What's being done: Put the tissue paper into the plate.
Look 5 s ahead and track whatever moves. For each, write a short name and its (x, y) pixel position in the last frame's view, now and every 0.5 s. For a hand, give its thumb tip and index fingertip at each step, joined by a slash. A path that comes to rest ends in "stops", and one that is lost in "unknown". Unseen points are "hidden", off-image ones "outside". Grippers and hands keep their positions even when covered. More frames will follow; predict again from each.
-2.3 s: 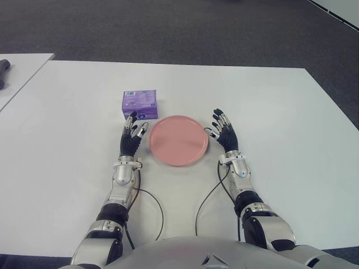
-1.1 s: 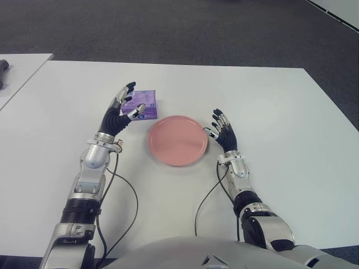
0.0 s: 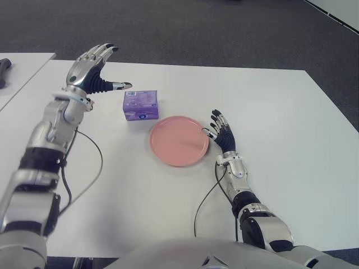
left robot hand: (132, 86)/(118, 48) (128, 97)/(124, 65) (131, 110)/(134, 81) (136, 114)/(140, 86) (141, 114)/(145, 86) (145, 112)/(146, 83) (144, 112)/(145, 84) (142, 114)/(142, 88) (141, 119)/(141, 93) stops

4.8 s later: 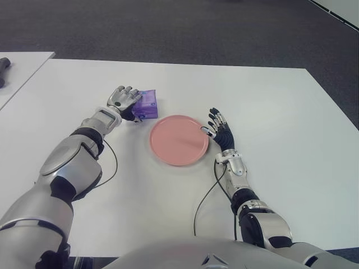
purple tissue pack: (140, 105) (140, 105) (141, 105) (145, 108) (146, 109) (146, 109) (146, 109) (144, 105) (141, 91) (145, 66) (157, 65)
left robot hand: (141, 121)/(142, 95) (142, 121)/(143, 96) (141, 122)/(143, 97) (144, 122)/(145, 101) (145, 122)/(146, 101) (147, 122)/(146, 101) (147, 121)/(145, 101) (145, 118)/(142, 98) (144, 105)/(136, 82) (149, 83)/(138, 56) (160, 83)/(152, 55)

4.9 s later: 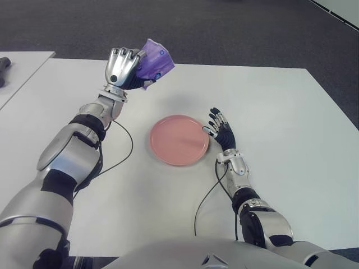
purple tissue pack: (152, 63) (176, 77) (186, 113) (184, 120) (184, 122) (183, 124) (183, 127) (184, 131) (185, 135) stops
left robot hand: (155, 81)/(146, 53) (177, 95)/(172, 69) (190, 124)/(187, 103) (181, 134)/(187, 112) (182, 136)/(186, 115) (181, 138)/(187, 115) (180, 140)/(187, 116) (186, 142)/(190, 116) (181, 142)/(189, 121) (179, 142)/(188, 122) (167, 119)/(167, 101)

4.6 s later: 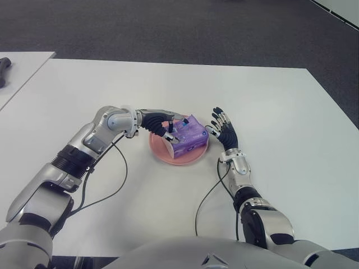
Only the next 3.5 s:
left robot hand: (179, 142)/(188, 122) (164, 114)/(161, 96) (149, 86)/(135, 71) (139, 73)/(118, 60) (137, 82)/(117, 73) (137, 93)/(118, 85) (137, 103)/(120, 96) (139, 110)/(124, 104)

